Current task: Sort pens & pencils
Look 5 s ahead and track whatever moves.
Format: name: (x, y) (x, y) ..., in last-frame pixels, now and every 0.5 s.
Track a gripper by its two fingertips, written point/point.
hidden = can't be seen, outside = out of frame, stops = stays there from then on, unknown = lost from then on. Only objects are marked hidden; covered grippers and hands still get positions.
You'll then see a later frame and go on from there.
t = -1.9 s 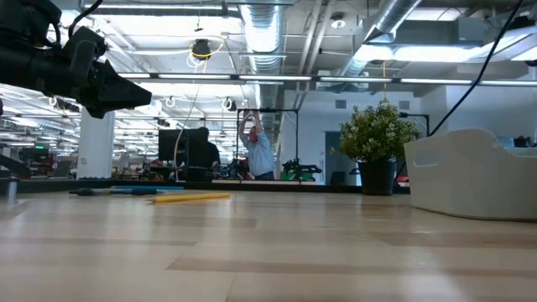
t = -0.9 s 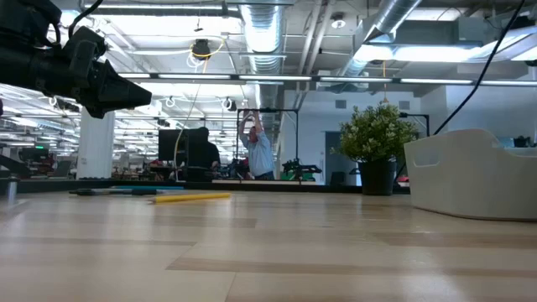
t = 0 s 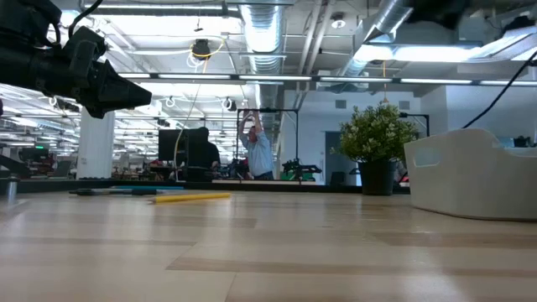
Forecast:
robot's left gripper: (150, 103)/(150, 99) (150, 103)/(150, 99) (150, 103)/(150, 99) (150, 103)/(150, 99) (149, 103)/(150, 98) (145, 104)/(145, 99) (141, 103)/(140, 98) (149, 112)/(149, 108) (165, 130)/(167, 123) (165, 145)/(170, 140) (170, 145)/(179, 140)
robot's right gripper: (411, 8)/(409, 24) outside/(341, 7) (334, 2)/(338, 11) (336, 17)/(340, 22) (325, 53)/(329, 56) (273, 78)/(278, 79) (261, 82)/(265, 84) (260, 80)/(264, 83) (260, 80)/(264, 83) (260, 80)/(264, 82) (263, 86)/(267, 88)

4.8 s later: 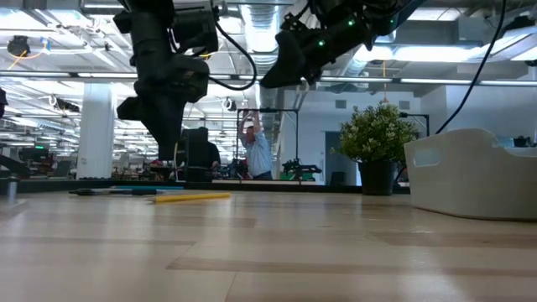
yellow pencil: (190, 197) (190, 197) (190, 197) (190, 197) (190, 197) (190, 197) (190, 197) (190, 197) (189, 197) (189, 197) (196, 180)
robot's left gripper: (166, 146)/(173, 142) (173, 146)/(181, 141) (170, 146)/(180, 142) (170, 147)/(190, 137) (170, 150)/(191, 142) (172, 182)/(194, 178) (155, 197)/(176, 199) (155, 199)/(173, 200) (162, 200)/(165, 200) (164, 200)/(165, 200) (170, 191)/(170, 191)
robot's right gripper: (261, 83)/(266, 86) (263, 86)/(267, 88) (262, 86)/(266, 88) (263, 88)/(267, 90) (263, 88)/(267, 90) (269, 96)/(273, 98) (271, 99)/(275, 101) (271, 99)/(275, 101) (271, 99)/(275, 101) (271, 99)/(275, 101) (281, 99)/(285, 100)

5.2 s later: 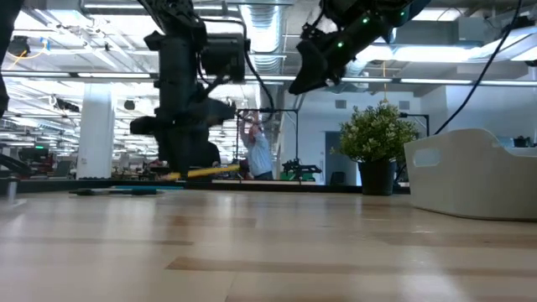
yellow pencil: (199, 173) (232, 96) (260, 27) (263, 11) (263, 2) hidden hidden hidden hidden hidden hidden
robot's left gripper: (179, 173)/(180, 173) (224, 105)/(224, 105) (254, 35)/(254, 34) (260, 18)/(260, 17) (264, 2)/(264, 1) outside outside outside outside outside outside
robot's right gripper: (290, 91)/(295, 93) (299, 58)/(304, 65) (293, 24)/(297, 42) outside/(285, 12) outside/(284, 7) outside outside outside outside outside outside

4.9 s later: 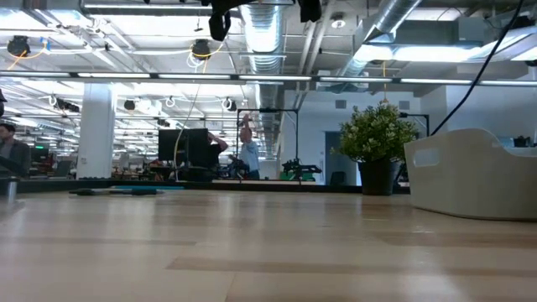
yellow pencil: hidden (263, 1) (263, 1) (269, 9) (322, 37) (445, 22) hidden hidden hidden hidden hidden
robot's left gripper: outside outside outside outside (211, 15)/(212, 9) (214, 37)/(215, 33) (237, 58)/(239, 54) (243, 52)/(244, 47) (241, 53)/(243, 49) (237, 59)/(239, 54) (238, 57)/(239, 52)
robot's right gripper: outside outside outside outside (298, 49)/(299, 53) (461, 18)/(460, 25) outside outside outside outside outside

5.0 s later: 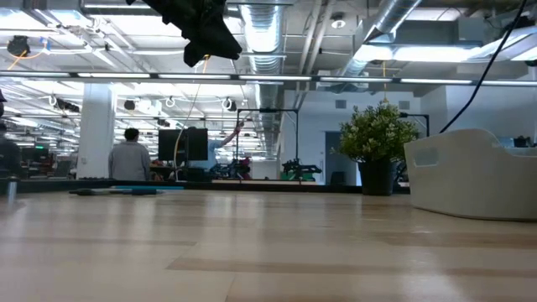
robot's left gripper: (238, 57)/(239, 52) (232, 24)/(233, 19) (189, 16)/(190, 11) (154, 61)/(155, 59) (131, 87)/(132, 85) (122, 109)/(126, 107) (117, 149)/(118, 150) (97, 177)/(98, 177) (98, 178)/(103, 178) (80, 196)/(84, 200) (87, 197)/(88, 199)
robot's right gripper: outside outside (365, 21)/(365, 27) (283, 50)/(286, 54) (269, 69)/(272, 73) (269, 67)/(272, 71) (267, 64)/(270, 68) stops

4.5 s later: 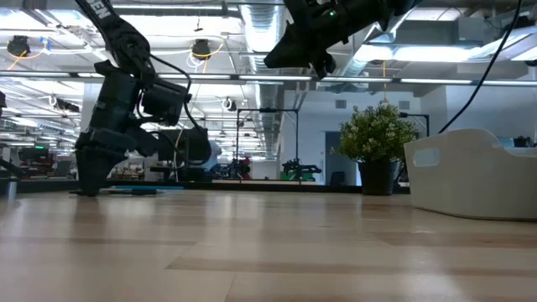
black and grey pen: (117, 192) (116, 192) (115, 192) (117, 189) (152, 149) (197, 75) (227, 25) hidden hidden hidden hidden
robot's left gripper: (80, 196)/(84, 200) (87, 197)/(88, 199) (90, 198)/(90, 199) (98, 193)/(98, 194) (137, 158)/(138, 157) (220, 50)/(220, 47) (232, 38)/(232, 35) outside outside stops
robot's right gripper: (266, 61)/(268, 66) (266, 61)/(268, 66) (266, 61)/(268, 66) (266, 61)/(269, 66) (269, 58)/(272, 62) outside/(286, 5) outside outside outside outside/(284, 5) outside

